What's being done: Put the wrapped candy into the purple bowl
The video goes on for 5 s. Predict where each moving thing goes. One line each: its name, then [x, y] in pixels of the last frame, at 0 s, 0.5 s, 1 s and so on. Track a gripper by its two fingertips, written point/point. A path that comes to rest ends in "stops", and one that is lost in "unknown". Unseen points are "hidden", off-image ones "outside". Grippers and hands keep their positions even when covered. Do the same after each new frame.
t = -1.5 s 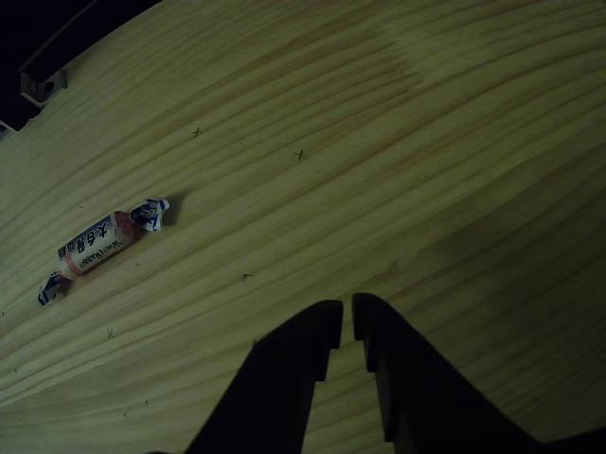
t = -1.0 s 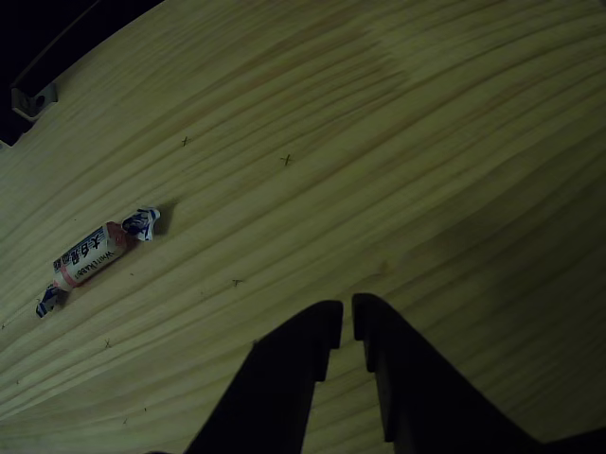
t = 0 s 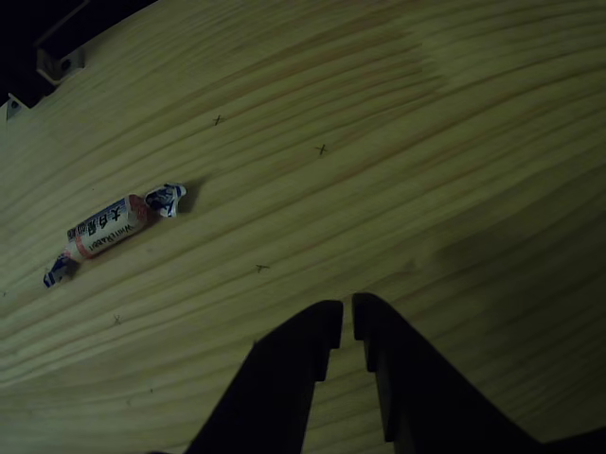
wrapped White Rabbit candy: [110, 227] [121, 248] [133, 268] [186, 243] [250, 206] [279, 228] [308, 250] [304, 265] [287, 272] [311, 270] [321, 270]
black robot gripper: [336, 304]/[359, 297] [336, 304]/[359, 297] [336, 304]/[359, 297] [336, 304]/[359, 297] [336, 304]/[359, 297] [292, 302]/[359, 297] [248, 300]/[359, 297] [233, 299]/[359, 297] [244, 299]/[359, 297] [277, 300]/[359, 297] [291, 300]/[359, 297]

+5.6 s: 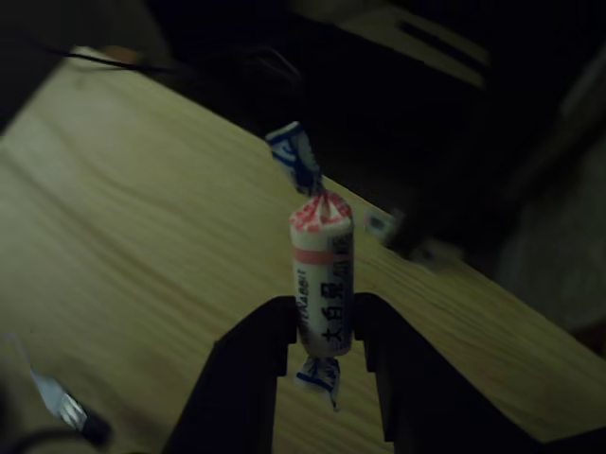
wrapped White Rabbit candy: [321, 270] [321, 270] [321, 270] [321, 270] [319, 267] [283, 261] [142, 284] [2, 369] hidden hidden hidden
black robot gripper: [291, 300]/[359, 297] [291, 300]/[359, 297] [291, 300]/[359, 297] [291, 300]/[359, 297] [286, 300]/[359, 297] [281, 301]/[359, 297] [342, 305]/[359, 297] stops

